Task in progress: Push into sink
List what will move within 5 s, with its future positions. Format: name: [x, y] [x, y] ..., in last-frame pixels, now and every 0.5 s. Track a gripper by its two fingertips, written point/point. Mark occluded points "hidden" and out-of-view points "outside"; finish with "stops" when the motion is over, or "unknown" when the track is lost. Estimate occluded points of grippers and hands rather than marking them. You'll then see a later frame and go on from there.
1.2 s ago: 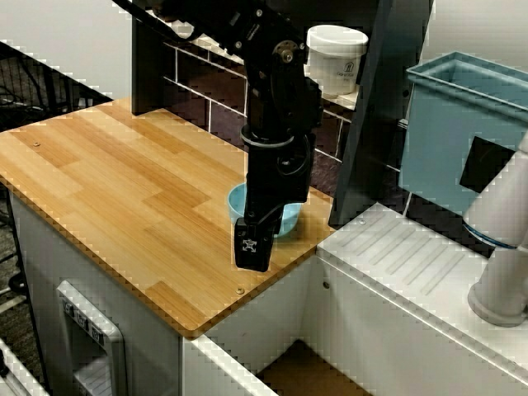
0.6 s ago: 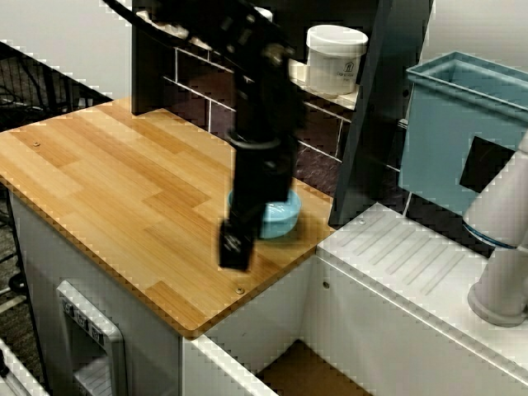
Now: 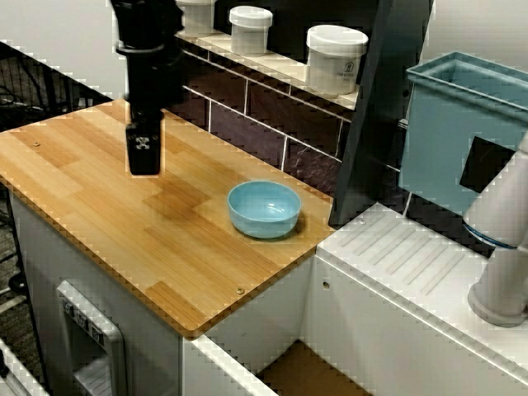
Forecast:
light blue bowl: [264, 210] [264, 210] [264, 210] [264, 210] [264, 210] [266, 211] [268, 214] [271, 222] [276, 229] [304, 268] [320, 339]
black robot gripper: [144, 173]/[144, 150] [141, 144]/[129, 124] [140, 128]/[122, 110] [157, 152]/[138, 132] [189, 170]/[166, 149] [220, 186]/[195, 162] [243, 196]/[217, 170] [255, 199]/[230, 173] [266, 207]/[243, 180] [285, 238]/[265, 208] [287, 254]/[268, 223]

